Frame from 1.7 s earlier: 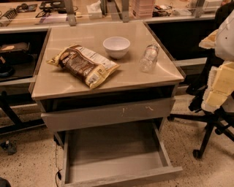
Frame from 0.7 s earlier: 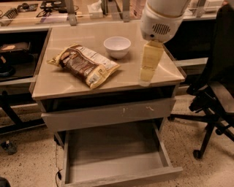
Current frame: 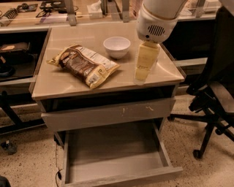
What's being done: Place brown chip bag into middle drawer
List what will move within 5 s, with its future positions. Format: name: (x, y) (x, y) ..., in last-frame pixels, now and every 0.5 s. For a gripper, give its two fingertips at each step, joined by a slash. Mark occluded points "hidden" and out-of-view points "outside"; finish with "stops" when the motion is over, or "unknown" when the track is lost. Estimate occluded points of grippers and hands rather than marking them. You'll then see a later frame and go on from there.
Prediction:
robot gripper with yellow fingers: (139, 83)/(147, 32) (119, 76)/(128, 29) (107, 71)/(116, 28) (100, 69)/(109, 28) (94, 74)/(103, 34) (86, 76)/(95, 38) (83, 72)/(91, 38) (82, 67)/(90, 37) (80, 70)/(90, 45) (78, 73)/(88, 55) (78, 72)/(84, 61)

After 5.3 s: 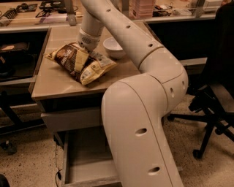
brown chip bag: (81, 62) (81, 62) (81, 61) (81, 64) (80, 72) (81, 74) (80, 81) (84, 97) (85, 109) (85, 120) (88, 137)
robot gripper with yellow fingers: (78, 72)/(83, 63) (78, 71)/(83, 63) (78, 68)/(84, 60) (78, 71)/(84, 63) (77, 80)/(83, 71) (77, 82)/(84, 73) (77, 88)/(83, 79) (78, 103)/(86, 93) (78, 114)/(86, 104) (78, 125)/(86, 114) (80, 140)/(88, 130)

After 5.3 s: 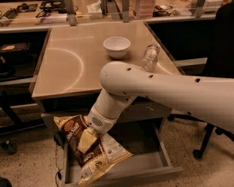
brown chip bag: (89, 148) (95, 152) (101, 156) (105, 159) (106, 158) (107, 158) (110, 156) (114, 153) (115, 152) stops
robot gripper with yellow fingers: (81, 151)/(90, 140) (87, 155)/(95, 145) (93, 159)/(101, 150) (97, 161)/(105, 152) (99, 160)/(107, 152) (100, 159)/(108, 151) (103, 156)/(110, 149) (107, 153)/(113, 146) (107, 152)/(114, 144) stops

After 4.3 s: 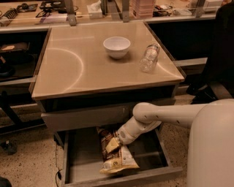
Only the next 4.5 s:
robot gripper with yellow fingers: (107, 150)/(114, 144) (108, 150)/(114, 143) (108, 153)/(114, 146) (107, 154)/(114, 147) (108, 150)/(114, 143) (107, 151)/(113, 144) (106, 151)/(112, 144) (105, 151)/(112, 143) (103, 152)/(113, 140) (103, 152)/(113, 138)

